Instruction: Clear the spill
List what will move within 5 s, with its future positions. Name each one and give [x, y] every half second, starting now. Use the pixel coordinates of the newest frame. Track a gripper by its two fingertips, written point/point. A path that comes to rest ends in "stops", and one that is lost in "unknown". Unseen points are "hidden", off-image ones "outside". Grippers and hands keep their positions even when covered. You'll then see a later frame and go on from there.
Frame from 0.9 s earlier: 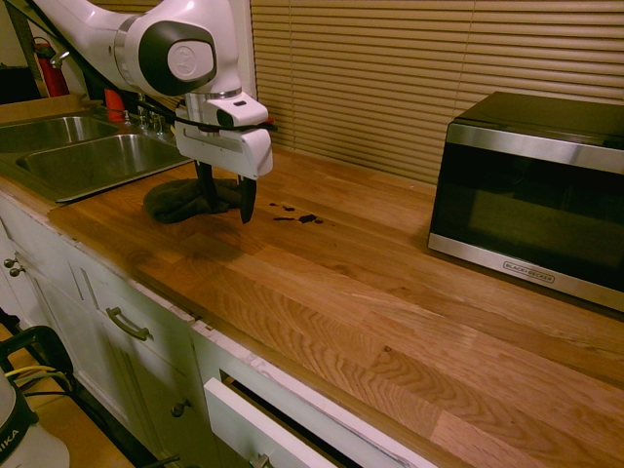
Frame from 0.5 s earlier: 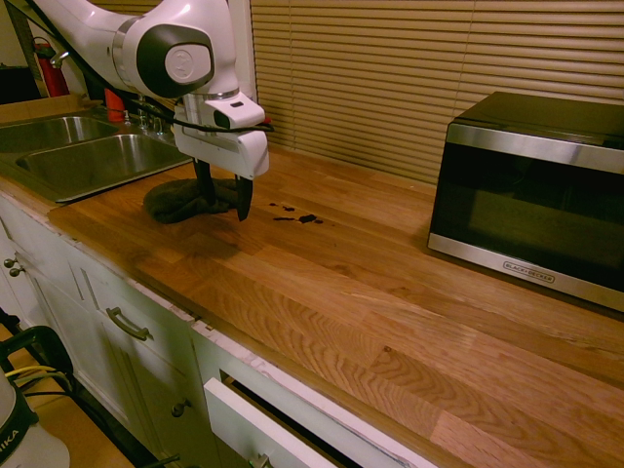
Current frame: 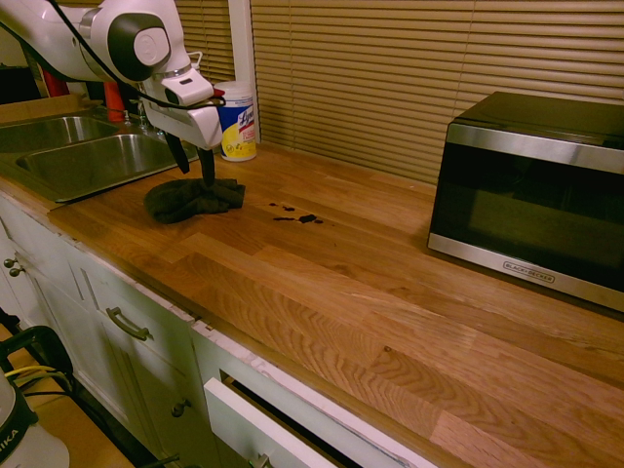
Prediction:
dark gray cloth: [192, 199] [192, 199] [192, 198] [193, 198] [197, 197] [227, 197] [257, 198] [288, 205] [317, 213] [318, 216] [268, 210]
robot gripper: [185, 173]/[210, 187] [183, 190]/[202, 197] [184, 192]/[200, 197] [186, 192]/[198, 197] [191, 193]/[200, 196] [223, 192]/[231, 195] [254, 193]/[263, 196] [285, 200]/[294, 203] [315, 207]/[323, 211] [315, 210]/[324, 214] [263, 204]/[272, 207]

